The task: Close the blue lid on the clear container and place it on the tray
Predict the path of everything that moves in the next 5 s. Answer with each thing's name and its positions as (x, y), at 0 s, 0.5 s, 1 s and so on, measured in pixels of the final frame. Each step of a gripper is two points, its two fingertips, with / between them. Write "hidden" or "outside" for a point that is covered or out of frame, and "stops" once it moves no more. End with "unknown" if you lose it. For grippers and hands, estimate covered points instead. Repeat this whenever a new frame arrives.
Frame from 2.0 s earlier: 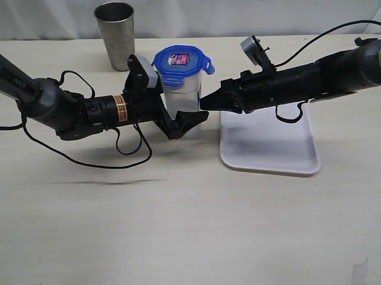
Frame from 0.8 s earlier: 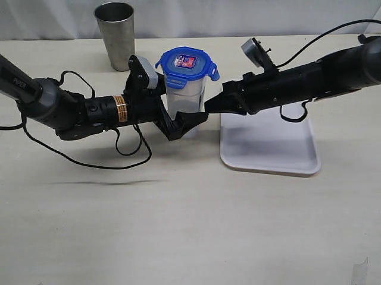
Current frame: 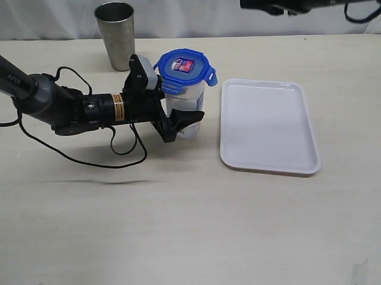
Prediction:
robot's right gripper: outside outside outside outside (165, 54)/(179, 37) (170, 87)/(183, 67) (174, 88)/(183, 68) (175, 91)/(180, 68) (175, 87)/(179, 65) (171, 77)/(182, 56) (180, 44)/(200, 40)

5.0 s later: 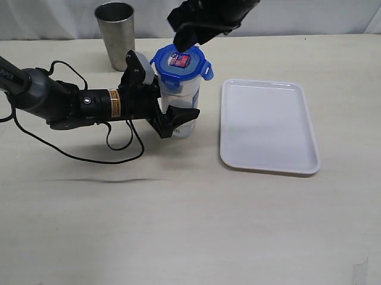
clear container with blue lid: (181, 90) (180, 90) (180, 91) (179, 94) (180, 100) (182, 105) (182, 105) (178, 107) (177, 107) (178, 107) (174, 114)
robot's left gripper: (185, 92)/(199, 115) (184, 91)/(199, 115) (184, 92)/(198, 115) (181, 91)/(196, 114) (191, 100)/(196, 134) (193, 103)/(196, 138) (193, 103)/(196, 138) (191, 104)/(193, 139) (190, 104)/(192, 140) (186, 103)/(186, 139) (177, 105)/(173, 142)
robot's right gripper: (180, 44)/(200, 40) (192, 64)/(211, 68) (181, 68)/(200, 74) (178, 69)/(191, 76) (195, 26)/(215, 24) (189, 73)/(205, 61) (181, 87)/(196, 77) (177, 95)/(187, 89) (183, 87)/(193, 81) (207, 72)/(212, 58) (185, 90)/(179, 68)

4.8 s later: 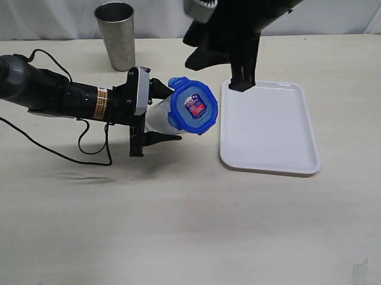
clear container with blue lid: (177, 111) (171, 119) (169, 123) (167, 126) (166, 124) (165, 120) (170, 113) (168, 96) (168, 93) stops
robot's left gripper: (181, 102)/(179, 138) (177, 106)/(172, 143) (177, 109)/(171, 146) (176, 110)/(168, 148) (175, 110)/(168, 148) (172, 110)/(164, 149) (182, 104)/(179, 143) (177, 90)/(187, 120) (176, 88)/(188, 114) stops
robot's right gripper: (189, 68)/(187, 45) (184, 99)/(178, 80) (179, 111)/(172, 93) (172, 124)/(163, 106) (172, 126)/(163, 110) (173, 124)/(166, 110) (179, 52)/(181, 29) outside outside outside outside

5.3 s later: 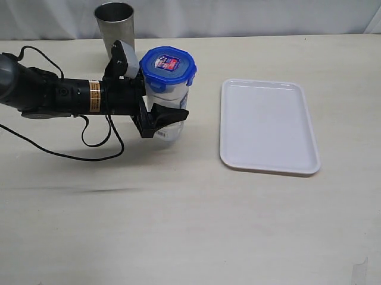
clear container with blue lid: (168, 93) (168, 93) (168, 93) (168, 93) (168, 93) (168, 93) (168, 93) (172, 84) (198, 73) (220, 52) (214, 42)
robot's left gripper: (176, 88)/(188, 114) (176, 88)/(188, 114) (176, 88)/(188, 114) (176, 88)/(188, 114) (176, 88)/(188, 114) (176, 88)/(188, 114) (176, 88)/(188, 114) (177, 87)/(189, 113) (209, 63)/(225, 91) (216, 32)/(209, 70) (210, 22)/(186, 53)

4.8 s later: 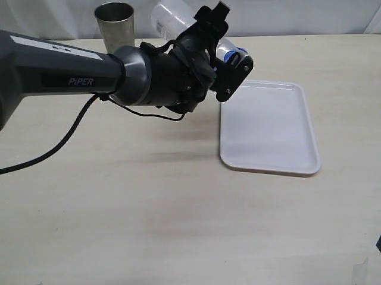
clear container with blue lid: (201, 36) (234, 51) (268, 67) (313, 72) (305, 80) (297, 88) (290, 95) (289, 94) (289, 92) (288, 90) (285, 88)
robot's left gripper: (210, 22)/(187, 54) (210, 22)/(186, 53) (262, 51)/(275, 89) (316, 64)/(341, 91) (302, 74)/(325, 101) (296, 87)/(319, 112) (284, 87)/(312, 112) (278, 90)/(312, 121) (268, 95)/(301, 124) (263, 93)/(295, 125) (256, 95)/(288, 126)

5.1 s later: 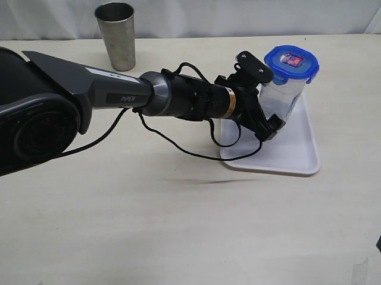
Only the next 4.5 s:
clear container with blue lid: (284, 87) (278, 83) (273, 77) stops
robot's left gripper: (253, 94)/(285, 125) (241, 91)/(271, 122) (216, 84)/(247, 114) (208, 71)/(239, 103) (138, 25)/(181, 54) outside outside outside outside outside

